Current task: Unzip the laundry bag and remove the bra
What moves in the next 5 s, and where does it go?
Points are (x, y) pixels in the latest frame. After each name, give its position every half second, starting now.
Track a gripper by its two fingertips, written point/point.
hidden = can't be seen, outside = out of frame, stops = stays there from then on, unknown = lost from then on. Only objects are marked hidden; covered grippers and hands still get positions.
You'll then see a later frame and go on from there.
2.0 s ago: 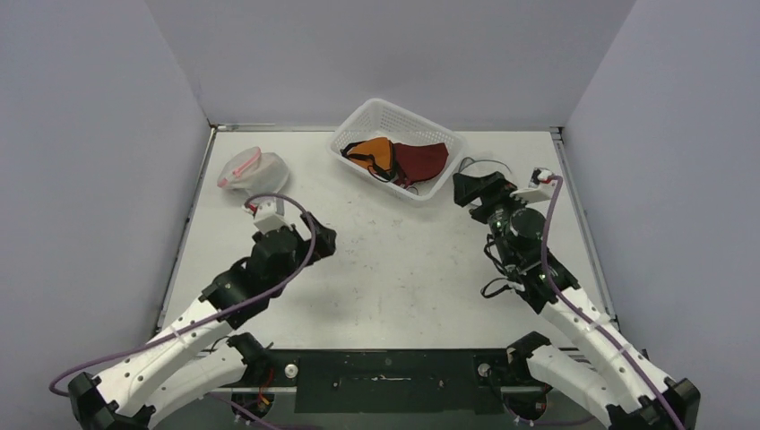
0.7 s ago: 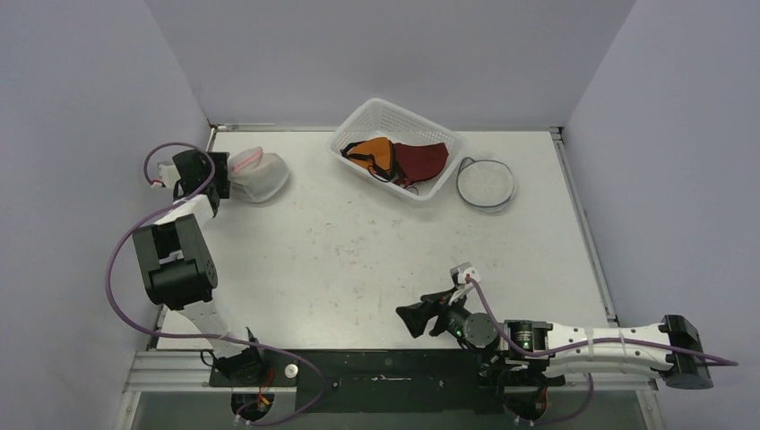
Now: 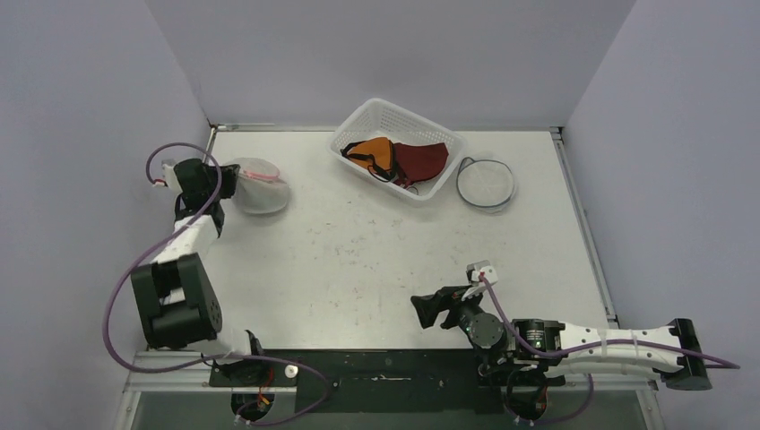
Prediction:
white mesh laundry bag with pink zipper: (260, 186) (334, 221) (345, 253) (353, 274) (353, 276) (352, 278) (353, 279) (361, 281) (366, 282) (359, 277) (353, 270)
robot's left gripper: (236, 167)/(236, 165) (306, 205)/(306, 204) (329, 260)/(330, 259) (335, 268)/(336, 267) (336, 267)/(336, 266) (336, 270)/(337, 269) (333, 279)/(340, 271) (331, 283)/(342, 272) (339, 278)/(342, 274) (342, 276)/(343, 275) (338, 253)/(339, 252)
robot's right gripper: (412, 298)/(442, 288) (406, 257)/(437, 255) (403, 277)/(429, 278) (384, 297)/(407, 299) (376, 270)/(392, 280) (377, 276)/(379, 278) (376, 265)/(378, 266) (391, 267)/(393, 268) (397, 272)/(400, 272) (395, 274)/(406, 275) (380, 285)/(401, 276)

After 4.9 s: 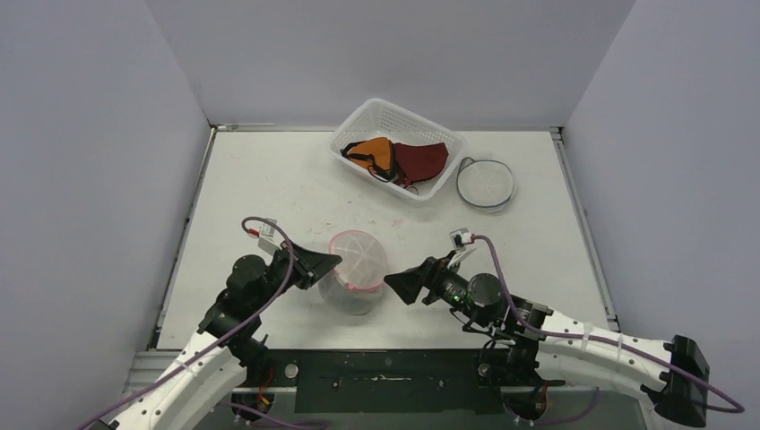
white mesh laundry bag with pink zipper: (354, 272) (349, 258) (343, 247) stops
robot's left gripper: (339, 257)/(340, 256) (336, 243)/(337, 241) (333, 231)/(334, 230) stops
robot's right gripper: (386, 277)/(406, 270) (354, 296)/(376, 281) (352, 270)/(369, 262) (351, 265)/(364, 260) (347, 263)/(358, 259) (344, 263)/(355, 260) (344, 261)/(352, 259) (347, 260)/(352, 259) stops

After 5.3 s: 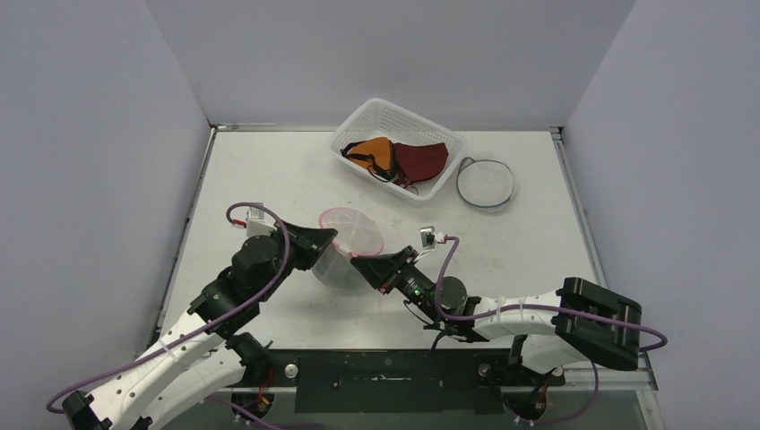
white mesh laundry bag with pink zipper: (348, 247) (347, 247) (354, 256) (386, 269) (390, 270) (392, 271) (393, 273) (393, 273) (395, 272) (404, 275) (385, 270)
robot's left gripper: (333, 231)/(334, 230) (333, 232)/(334, 231) (342, 239)/(343, 238) (378, 247)/(378, 246) (357, 268)/(375, 255) (355, 297)/(371, 283) (362, 286)/(369, 279) (365, 282)/(366, 281) (367, 276)/(368, 275) (364, 258)/(384, 248) (349, 288)/(368, 277)
robot's right gripper: (353, 257)/(355, 256) (354, 257)/(356, 257) (369, 262)/(372, 262) (393, 286)/(396, 285) (393, 301)/(396, 300) (379, 298)/(382, 297) (377, 300)/(381, 298) (379, 300)/(383, 298) (401, 293)/(404, 292) (390, 299)/(393, 298) (378, 300)/(382, 298)

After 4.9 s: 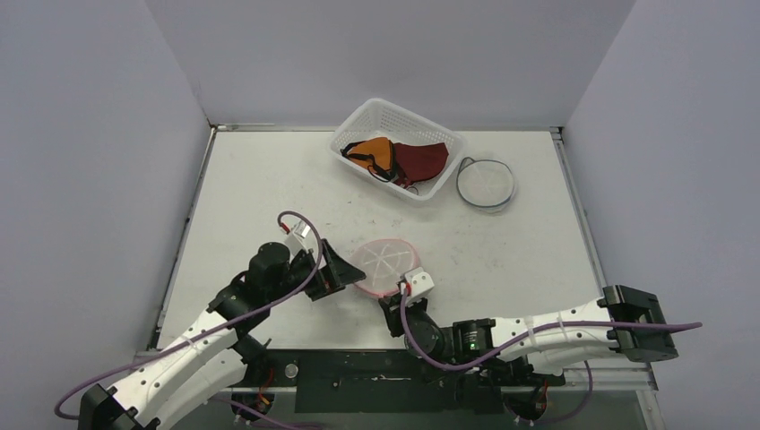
white mesh laundry bag with pink zipper: (385, 270) (388, 272) (393, 270) stops
robot's left gripper: (345, 284)/(364, 274) (365, 288)/(379, 278) (371, 282)/(372, 281) (371, 273)/(372, 273) (382, 250)/(395, 246) (346, 274)/(369, 267) (371, 284)/(387, 277) (377, 274)/(378, 274) (371, 268)/(372, 268) (359, 267)/(379, 258) (344, 285)/(364, 275)
robot's right gripper: (380, 299)/(384, 297) (373, 301)/(376, 299) (376, 299)/(379, 298) (410, 292)/(414, 291) (397, 301)/(401, 299) (386, 299)/(389, 297) (379, 300)/(383, 298) (383, 301)/(387, 299) (404, 298)/(407, 297) (400, 300)/(403, 298) (371, 301)/(374, 299)

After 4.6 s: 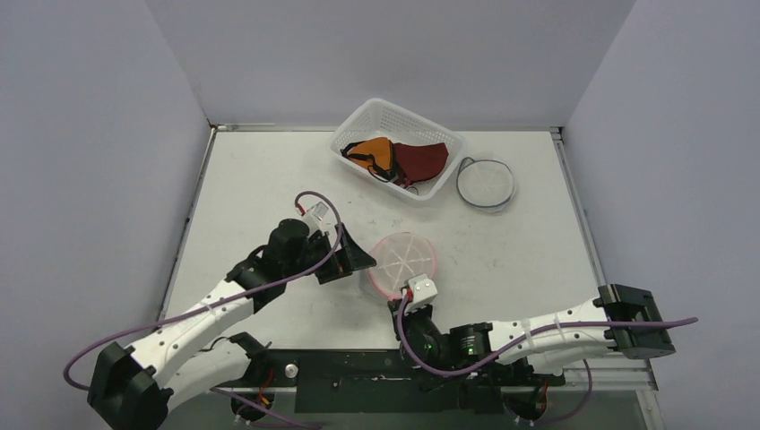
white mesh laundry bag with pink zipper: (400, 267) (397, 270) (397, 272) (395, 270) (393, 271) (390, 272) (383, 274) (377, 277) (378, 279) (378, 280) (367, 282)
robot's left gripper: (352, 270)/(375, 261) (349, 286)/(368, 274) (373, 278)/(374, 277) (371, 273)/(372, 272) (366, 270)/(376, 265) (342, 283)/(362, 275) (357, 292)/(372, 282) (367, 278)/(368, 277) (363, 274)/(365, 273) (352, 279)/(373, 267) (337, 295)/(357, 283)
robot's right gripper: (389, 302)/(393, 300) (370, 302)/(374, 300) (372, 301)/(375, 299) (389, 299)/(393, 298) (404, 298)/(408, 297) (378, 298)/(381, 297) (365, 299)/(369, 297) (372, 295)/(375, 294) (393, 295)/(397, 293) (392, 300)/(396, 298) (355, 294)/(359, 292)

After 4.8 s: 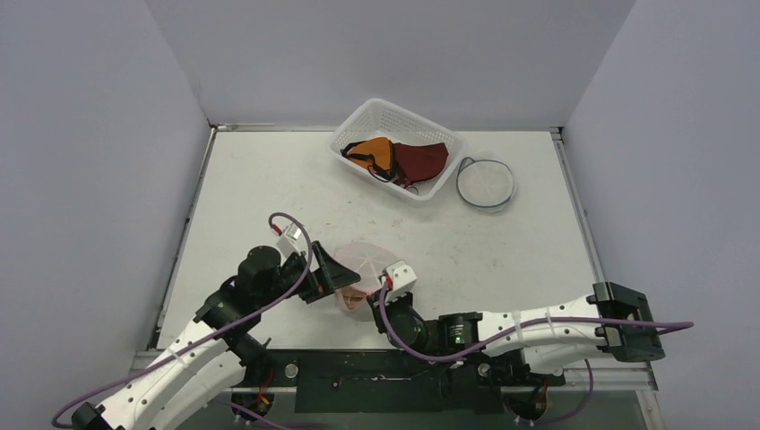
robot's left gripper: (340, 286)/(359, 276) (327, 300)/(351, 289) (350, 279)/(376, 269) (325, 270)/(353, 264) (340, 304)/(360, 287) (358, 291)/(376, 271) (363, 273)/(364, 272) (358, 268)/(359, 267) stops
robot's right gripper: (369, 296)/(372, 294) (350, 295)/(354, 293) (386, 295)/(390, 294) (377, 294)/(381, 292) (371, 292)/(375, 290) (369, 297)/(373, 296) (372, 300)/(376, 298) (384, 299)/(388, 298) (398, 300)/(402, 299) (402, 301)/(406, 300) (393, 305)/(417, 305)

